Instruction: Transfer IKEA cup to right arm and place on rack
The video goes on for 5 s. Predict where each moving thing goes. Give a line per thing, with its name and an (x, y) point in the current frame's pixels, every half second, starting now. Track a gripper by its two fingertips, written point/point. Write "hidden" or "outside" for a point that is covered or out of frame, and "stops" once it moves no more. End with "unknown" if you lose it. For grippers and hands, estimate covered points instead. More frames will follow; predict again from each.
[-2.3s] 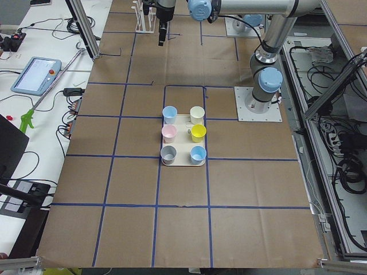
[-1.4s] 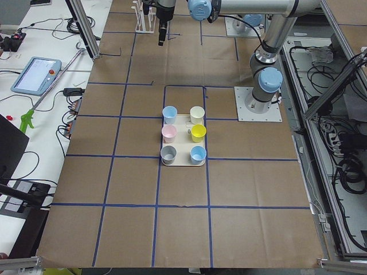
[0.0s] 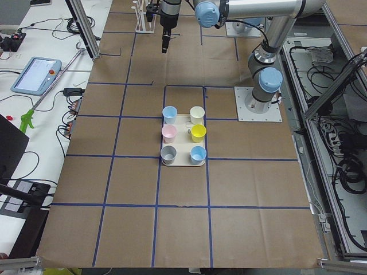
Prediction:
light blue cup: (170, 115) (170, 115) (170, 115) (170, 115) (170, 115) (170, 115) (170, 115) (170, 115) (170, 115) (169, 114) (164, 104)
robot's left gripper: (164, 53)/(165, 41) (168, 67)/(169, 55) (172, 80)/(172, 67) (170, 91)/(170, 78) (169, 106)/(169, 93) (170, 112)/(170, 99) (171, 113)/(171, 100) (171, 112)/(171, 102) (171, 110)/(171, 107) (170, 108)/(170, 108) (167, 97)/(167, 97)
robot's right gripper: outside outside outside outside outside outside outside outside outside (184, 0)/outside (179, 2)/outside

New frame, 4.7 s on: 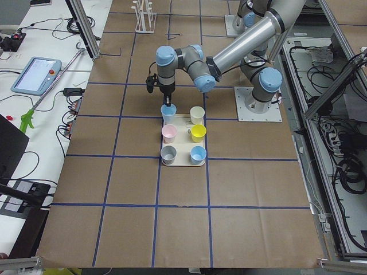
light blue cup: (169, 113) (158, 97) (144, 80) (130, 64) (123, 47) (128, 38) (137, 31) (144, 26) (148, 24) stops
robot's left gripper: (169, 106)/(169, 106) (164, 88)/(164, 88) (153, 72)/(153, 72) (134, 57)/(134, 57) (126, 43)/(126, 43) (138, 32)/(138, 31) (145, 29)/(145, 29) (152, 24)/(152, 23) (156, 23)/(156, 23) stops
robot's right gripper: (182, 1)/outside (176, 3)/(179, 1) (172, 3)/(178, 7) (175, 7)/(181, 14) (175, 8)/(181, 17) (168, 10)/(173, 19) (165, 12)/(171, 21) (163, 13)/(170, 23) (159, 11)/(166, 21) (152, 11)/(159, 22) (148, 15)/(156, 26)

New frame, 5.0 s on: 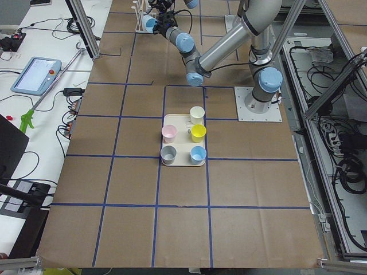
light blue cup: (150, 24) (150, 24) (150, 24) (150, 24) (150, 24) (150, 24) (150, 24) (150, 23) (149, 22) (142, 14) (135, 5)
robot's left gripper: (157, 23)/(157, 23) (157, 22)/(157, 22) (157, 22)/(157, 22) (157, 22)/(157, 22) (157, 22)/(157, 22) (157, 22)/(157, 22) (155, 22)/(157, 21) (150, 24)/(162, 19) (148, 26)/(161, 19) (142, 34)/(155, 27) (121, 44)/(131, 33)
robot's right gripper: (148, 15)/(156, 26) (146, 15)/(154, 27) (143, 16)/(152, 27) (144, 17)/(153, 29) (145, 18)/(153, 29) (145, 20)/(152, 29) (145, 20)/(152, 29) (145, 20)/(152, 29) (144, 18)/(150, 27) (138, 10)/(142, 18) (131, 2)/(133, 5)

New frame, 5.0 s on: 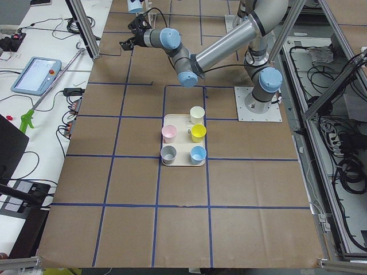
light blue cup: (135, 5) hidden hidden hidden (130, 1) (132, 6) (133, 11) stops
robot's left gripper: (121, 44)/(132, 33) (123, 54)/(129, 43) (151, 54)/(153, 42) (168, 49)/(168, 37) (170, 48)/(170, 36) (176, 51)/(175, 39) (194, 74)/(193, 62) (200, 90)/(199, 77) (196, 99)/(196, 85) (194, 107)/(194, 94) (196, 112)/(196, 99)
robot's right gripper: (132, 2)/(134, 5) outside outside outside (128, 1)/outside (130, 5)/outside (131, 7)/(131, 1) (131, 6)/outside outside outside outside/(141, 2)

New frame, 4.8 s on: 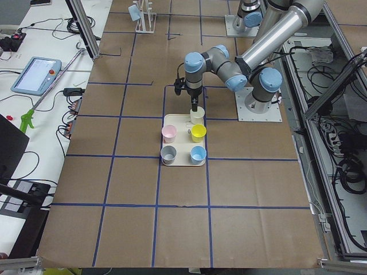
cream cup: (197, 115) (197, 115) (197, 115) (196, 115) (193, 111) (184, 96) (165, 79) (144, 62) (124, 46) (127, 37) (139, 32)
robot's left gripper: (195, 111)/(195, 98) (196, 115)/(196, 102) (197, 114)/(197, 105) (197, 110)/(197, 110) (194, 105)/(194, 105) (185, 89)/(185, 88) (167, 71)/(167, 71) (142, 53)/(142, 52) (128, 41)/(128, 40) (132, 35)/(132, 34) (146, 32)/(146, 32)
robot's right gripper: outside outside/(148, 5) outside/(152, 8) outside/(152, 9) outside/(152, 9) outside/(152, 9) outside/(152, 9) outside/(153, 10) outside/(153, 11) outside/(154, 12) (150, 4)/(157, 16)

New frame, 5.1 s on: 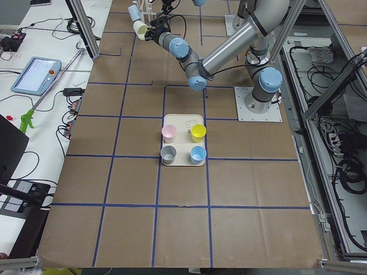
cream cup: (142, 30) (144, 29) (146, 27) (149, 25) stops
robot's left gripper: (149, 30)/(149, 30) (152, 27)/(153, 26) (155, 26)/(156, 26) (156, 25)/(156, 25) (156, 24)/(156, 24) (156, 24)/(156, 24) (156, 24)/(156, 24) (156, 24)/(156, 23) (154, 24)/(156, 23) (149, 26)/(160, 22) (144, 32)/(158, 25)
robot's right gripper: (150, 4)/(157, 16) (150, 8)/(158, 21) (147, 12)/(155, 24) (144, 14)/(152, 27) (143, 15)/(152, 28) (142, 18)/(151, 30) (141, 18)/(150, 30) (142, 20)/(148, 30) stops

